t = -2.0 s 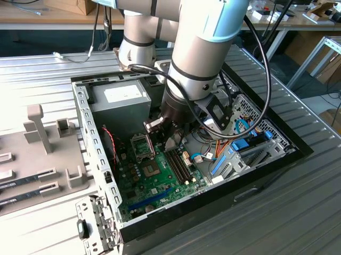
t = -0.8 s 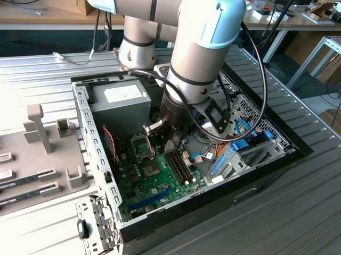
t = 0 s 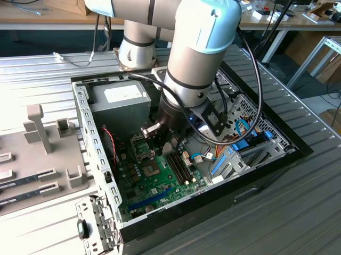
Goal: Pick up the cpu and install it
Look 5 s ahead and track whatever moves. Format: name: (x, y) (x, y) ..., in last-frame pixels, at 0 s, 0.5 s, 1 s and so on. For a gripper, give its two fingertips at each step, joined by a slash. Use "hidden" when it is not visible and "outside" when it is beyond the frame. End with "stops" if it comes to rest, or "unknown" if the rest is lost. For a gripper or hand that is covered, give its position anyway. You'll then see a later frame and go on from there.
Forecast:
silver square CPU chip: (169, 147) (168, 147) (166, 148) (166, 149) (165, 149) (165, 149) (165, 150) (164, 150) (164, 150) (164, 151) (162, 152)
gripper: (174, 147)/(159, 151) (172, 148)/(157, 152) (171, 148)/(156, 153) (170, 149)/(156, 154) (169, 149)/(155, 154) stops

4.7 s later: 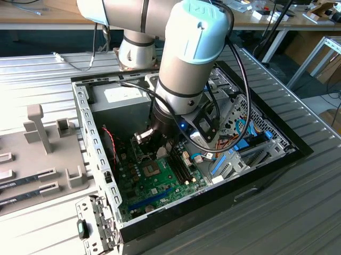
silver square CPU chip: (164, 151) (160, 152) (157, 154) (154, 156) (154, 158) (154, 161) (154, 163) (154, 164) (154, 166) stops
gripper: (168, 151)/(154, 156) (167, 152)/(153, 157) (163, 154)/(148, 159) (159, 156)/(145, 161) (159, 158)/(144, 163) (159, 161)/(145, 165) (159, 163)/(145, 168) (159, 165)/(145, 169) (159, 166)/(145, 171) stops

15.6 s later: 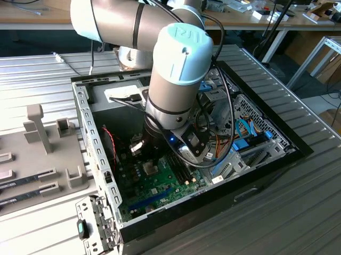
gripper: (154, 163)/(152, 164) (157, 159)/(157, 159) (162, 154)/(161, 155) (163, 149)/(163, 149) (165, 145)/(164, 145) (165, 145)/(164, 145) (165, 145)/(164, 145) (165, 145)/(164, 145) (163, 143)/(163, 143) (162, 140)/(162, 140) (159, 133)/(159, 133)

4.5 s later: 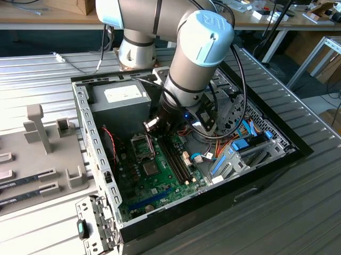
gripper: (162, 140)/(162, 140) (159, 133)/(159, 133) (156, 132)/(156, 132) (154, 131)/(154, 132) (153, 132)/(153, 132) (152, 133)/(152, 133) (153, 133)/(153, 133) (152, 133)/(152, 134) (150, 134)/(150, 134) (149, 135)/(149, 135) (149, 136)/(149, 136)

